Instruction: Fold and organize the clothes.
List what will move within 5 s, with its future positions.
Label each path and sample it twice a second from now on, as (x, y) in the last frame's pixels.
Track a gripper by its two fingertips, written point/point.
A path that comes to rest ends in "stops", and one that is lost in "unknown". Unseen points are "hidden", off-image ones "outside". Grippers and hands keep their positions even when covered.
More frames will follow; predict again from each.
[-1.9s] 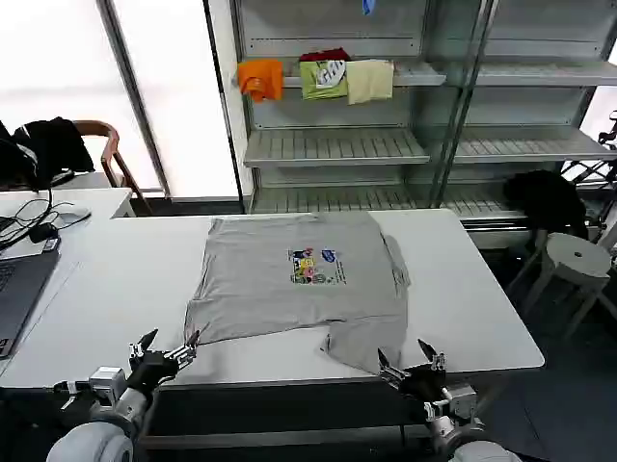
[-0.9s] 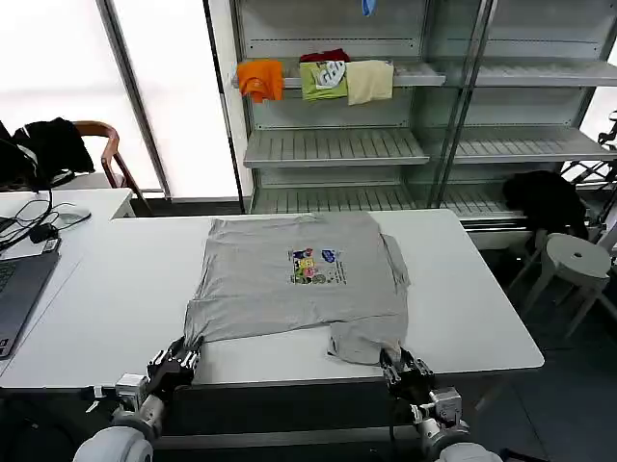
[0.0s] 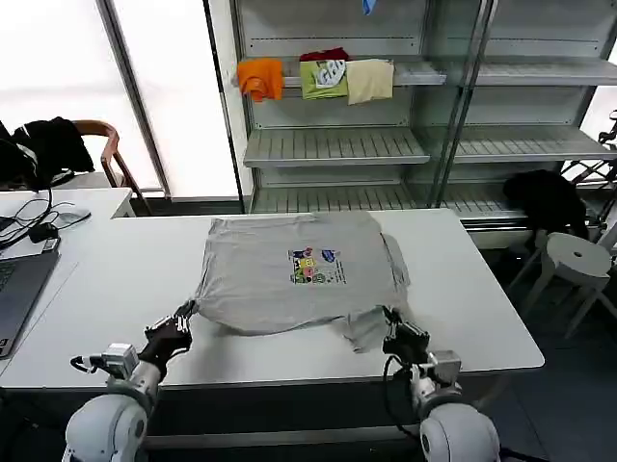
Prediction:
gray printed polo shirt: (304, 275) (303, 266) (302, 256) (302, 254) (302, 254) (302, 254) (304, 255) (305, 258) (306, 262) (293, 280) (282, 301)
robot's left gripper: (191, 297)/(191, 297) (196, 261)/(196, 261) (197, 252)/(197, 252) (183, 255)/(211, 251) (173, 259)/(203, 257) (181, 275)/(212, 276) (198, 284)/(199, 284) (205, 290)/(205, 290) (201, 291)/(201, 291) (175, 307)/(175, 307) (145, 341)/(145, 341)
robot's right gripper: (384, 287)/(384, 287) (371, 241)/(371, 241) (361, 226)/(361, 226) (349, 226)/(376, 223) (353, 236)/(380, 233) (389, 266)/(417, 263) (403, 275)/(403, 275) (403, 276)/(403, 276) (403, 282)/(403, 282) (390, 303)/(390, 303) (381, 331)/(389, 329)

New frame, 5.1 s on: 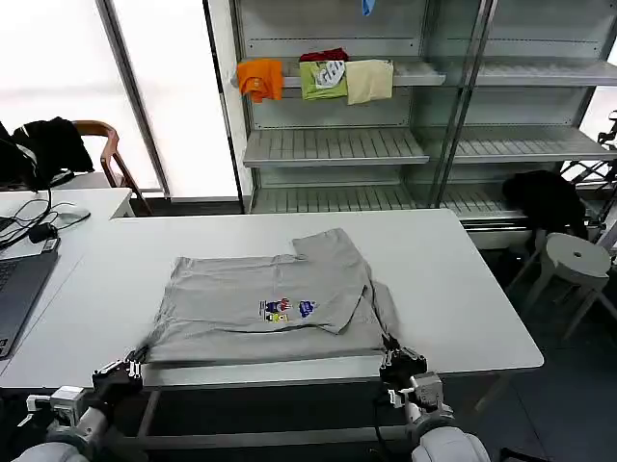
gray printed polo shirt: (280, 305) (277, 308) (277, 308) (277, 308) (277, 308) (277, 308) (277, 308) (277, 308) (273, 308) (269, 316) (269, 325)
robot's left gripper: (126, 344)/(163, 346) (115, 326)/(155, 329) (156, 262)/(191, 264) (176, 241)/(206, 243) (173, 256)/(201, 258) (176, 259)/(186, 259) (185, 263)/(185, 263) (184, 260)/(184, 260) (180, 246)/(180, 246) (174, 263)/(174, 263) (168, 286)/(168, 286)
robot's right gripper: (368, 338)/(402, 329) (373, 307)/(409, 298) (347, 236)/(377, 229) (327, 232)/(352, 225) (327, 237)/(351, 230) (332, 239)/(342, 236) (337, 241)/(337, 241) (337, 232)/(337, 232) (326, 232)/(326, 232) (346, 256)/(346, 256) (360, 284)/(360, 284)

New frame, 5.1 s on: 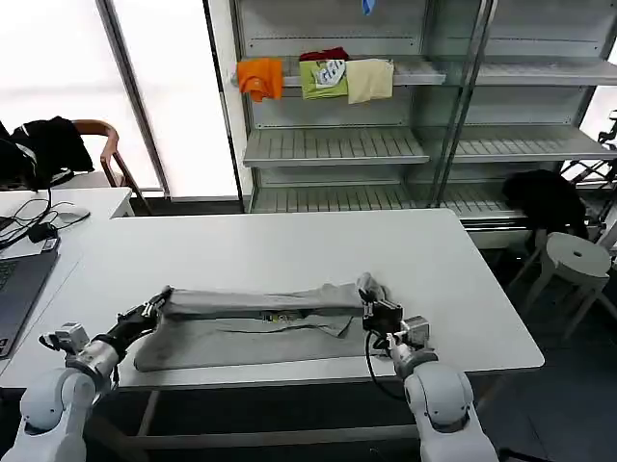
gray printed polo shirt: (269, 326) (270, 328) (270, 328) (271, 328) (272, 327) (208, 316) (167, 310) (187, 313) (201, 316) stops
robot's left gripper: (167, 290)/(167, 290) (152, 304)/(179, 304) (144, 310)/(174, 307) (163, 318)/(163, 318) (168, 317)/(168, 317) (127, 293)/(127, 293) (53, 241)/(53, 241) (177, 263)/(177, 263) (227, 284)/(247, 289) (246, 296)/(277, 306) (175, 277)/(209, 281)
robot's right gripper: (361, 289)/(361, 289) (363, 303)/(394, 293) (402, 268)/(436, 265) (410, 251)/(445, 250) (421, 247)/(456, 247) (420, 245)/(455, 245) (405, 255)/(439, 254) (405, 263)/(439, 262) (400, 267)/(434, 265) (396, 268)/(429, 266) (392, 268)/(425, 265)

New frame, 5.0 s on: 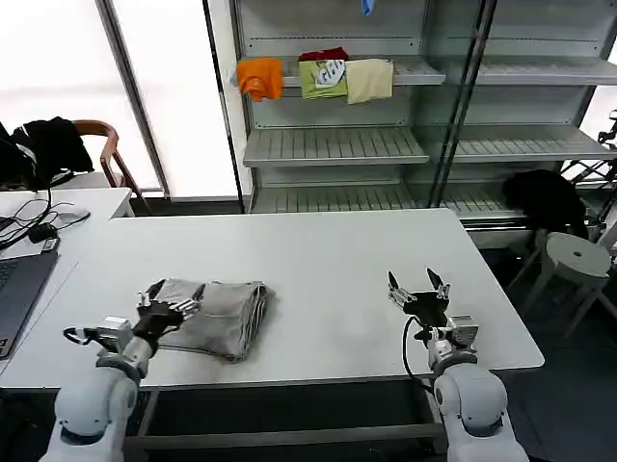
gray printed polo shirt: (202, 318) (202, 318) (202, 318) (168, 306) (112, 287) (77, 275) (132, 294) (201, 297) (251, 297) (267, 298) (273, 298)
robot's left gripper: (175, 277)/(209, 281) (142, 297)/(174, 297) (156, 308)/(157, 308) (164, 311)/(165, 311) (132, 294)/(132, 294) (35, 225)/(36, 226) (144, 270)/(145, 271) (237, 284)/(237, 284) (284, 273)/(315, 282) (298, 262)/(332, 271) (242, 247)/(279, 254)
robot's right gripper: (392, 268)/(425, 265) (389, 269)/(422, 265) (386, 270)/(419, 267) (387, 270)/(420, 266) (384, 270)/(417, 266) (375, 268)/(408, 264) (388, 278)/(421, 275) (389, 279)/(422, 276) (386, 280)/(418, 276) (344, 284)/(374, 280) (316, 294)/(316, 294)

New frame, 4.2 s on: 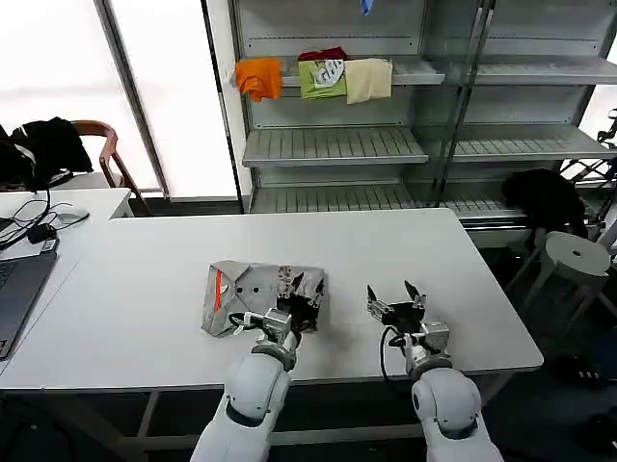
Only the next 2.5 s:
gray printed polo shirt: (264, 297) (270, 298) (275, 298) (281, 298) (283, 299) (286, 300)
robot's left gripper: (294, 273)/(326, 282) (282, 252)/(318, 261) (221, 250)/(258, 254) (198, 252)/(235, 254) (191, 256)/(228, 258) (183, 265)/(219, 266)
robot's right gripper: (374, 281)/(406, 277) (320, 287)/(350, 284) (316, 299)/(316, 299) (324, 296)/(324, 296) (322, 288)/(350, 291) (379, 302)/(410, 296)

